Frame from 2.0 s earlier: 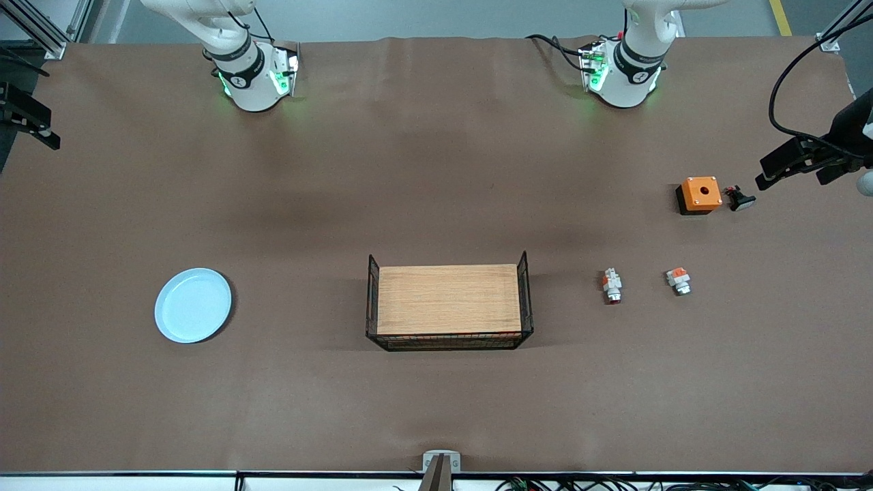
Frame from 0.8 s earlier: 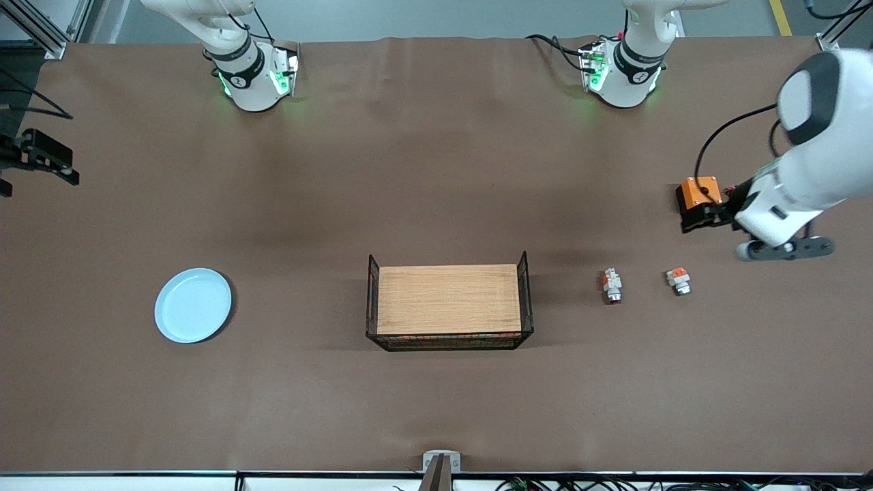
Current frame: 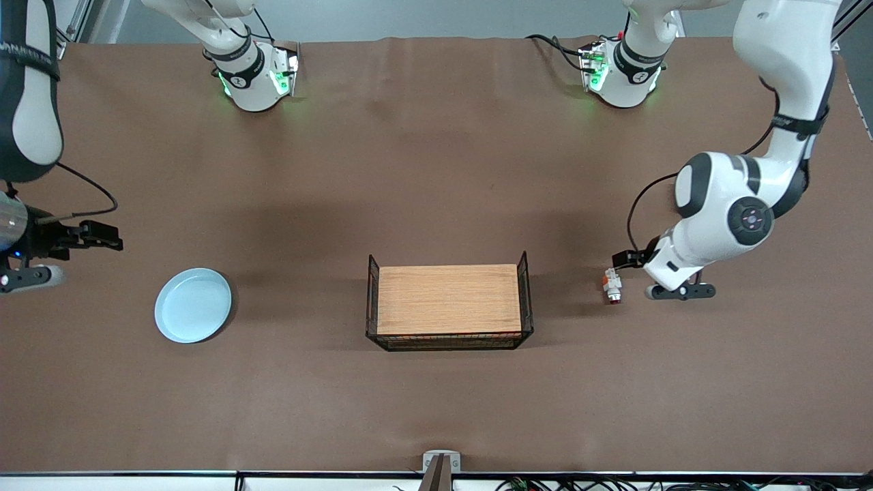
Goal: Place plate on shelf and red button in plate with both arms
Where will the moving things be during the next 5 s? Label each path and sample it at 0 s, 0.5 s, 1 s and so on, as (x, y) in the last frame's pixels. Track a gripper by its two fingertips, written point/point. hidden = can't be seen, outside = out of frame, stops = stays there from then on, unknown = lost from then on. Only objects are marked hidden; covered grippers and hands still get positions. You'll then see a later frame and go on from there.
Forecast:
light blue plate: (194, 304) (194, 304) (194, 304) (194, 304) (194, 304) (194, 304) (194, 304) (196, 304) (200, 302) (211, 294) (209, 276)
red push button with white body: (611, 285) (611, 285) (611, 285) (611, 285) (616, 288) (633, 287) (649, 276) (653, 269) stops
robot's left gripper: (618, 266)/(655, 265) (598, 278)/(634, 277) (596, 287)/(627, 284) (603, 286)/(615, 285) (607, 290)/(620, 289) (624, 288)/(638, 286) (639, 273)/(653, 271) (642, 264)/(657, 262) stops
robot's right gripper: (68, 254)/(118, 245) (96, 279)/(141, 271) (124, 304)/(166, 295) (130, 326)/(171, 314) (139, 342)/(176, 323) (149, 334)/(184, 316) (160, 333)/(190, 318) (162, 331)/(178, 323) (165, 326)/(168, 324) (176, 309)/(178, 308) (170, 289)/(171, 288)

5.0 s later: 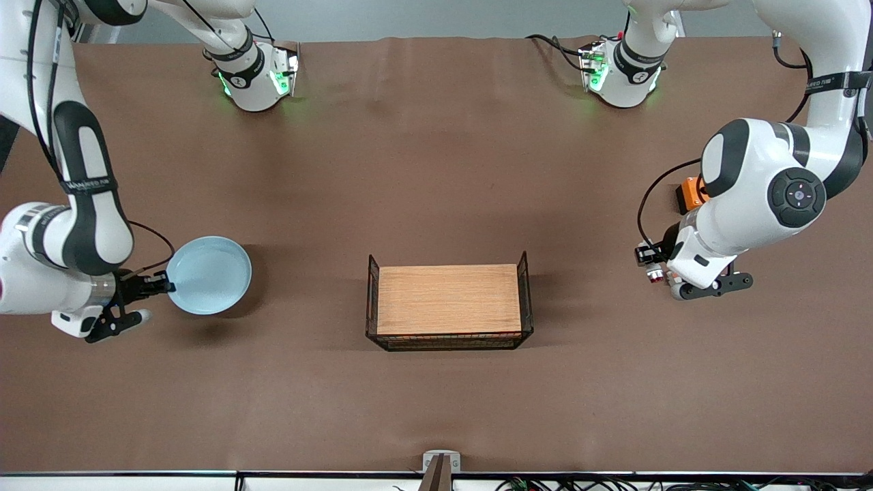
light blue plate: (209, 276) (223, 259) (265, 241) (319, 232) (374, 226) (409, 237) (431, 258) (448, 274) (455, 279) (459, 282) (463, 285)
robot's right gripper: (170, 289)/(171, 288) (182, 262)/(183, 262) (225, 240)/(227, 240) (255, 208)/(256, 209) (333, 199)/(334, 199) (387, 203)/(388, 204) (409, 235)/(410, 236) (412, 245)/(413, 246) (420, 260)/(421, 260) (421, 265)/(422, 266) (428, 265)/(429, 266)

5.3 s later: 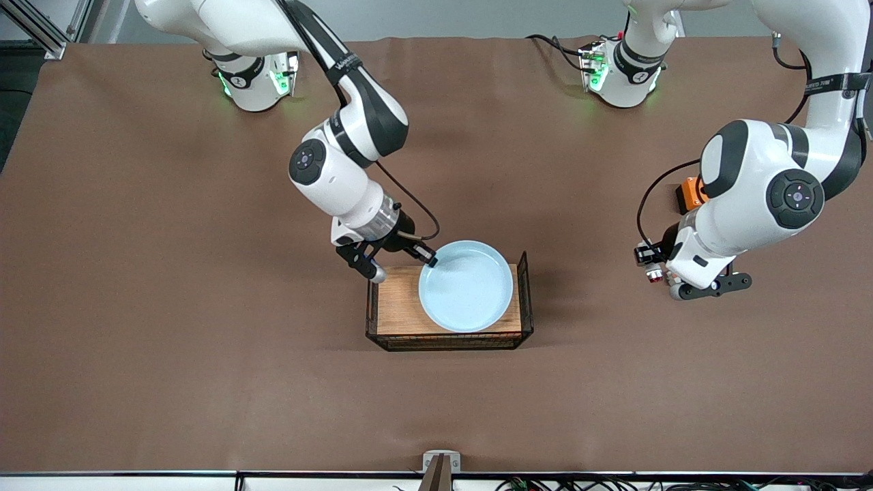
red push button with white body: (651, 265) (650, 265) (649, 265) (649, 265) (649, 265) (649, 265) (650, 266) (640, 246) (570, 219) (503, 239) (481, 273)
robot's left gripper: (639, 262)/(654, 259) (638, 262)/(653, 259) (638, 262)/(653, 259) (638, 262)/(653, 259) (638, 262)/(653, 259) (638, 262)/(653, 259) (639, 263)/(654, 260) (632, 245)/(648, 241) (559, 217)/(573, 209) (489, 244)/(497, 230) (466, 288)/(468, 273)
robot's right gripper: (434, 263)/(435, 263) (442, 260)/(443, 261) (435, 267)/(436, 267) (436, 271)/(437, 271) (435, 271)/(437, 272) (433, 269)/(440, 273) (426, 260)/(445, 276) (413, 235)/(437, 262) (318, 193)/(353, 219) (153, 199)/(203, 202) (66, 206)/(119, 196)

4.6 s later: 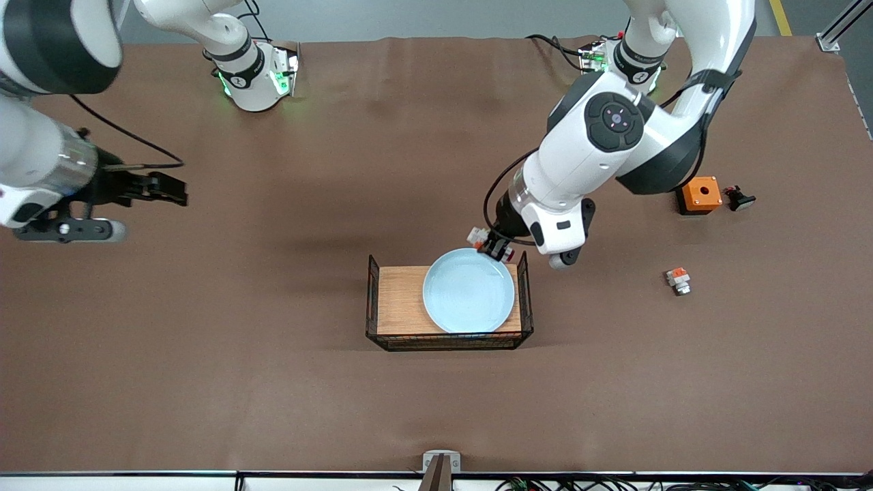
red push button with white body: (491, 245) (479, 279) (473, 294) stops
robot's left gripper: (482, 253)/(489, 239) (468, 294)/(469, 279) (465, 302)/(465, 288) (466, 305)/(466, 290) (468, 317)/(467, 278) (496, 300)/(500, 258) (563, 262)/(587, 222) (649, 213)/(697, 193) (710, 185)/(761, 178) (732, 189)/(787, 186) (744, 199)/(800, 196)
robot's right gripper: (132, 201)/(183, 200) (65, 207)/(119, 197) (63, 212)/(119, 201) (54, 216)/(112, 202) (14, 173)/(79, 162) outside/(47, 140) outside/(44, 163) outside/(62, 198) outside/(41, 203) outside/(50, 210) outside/(54, 213)

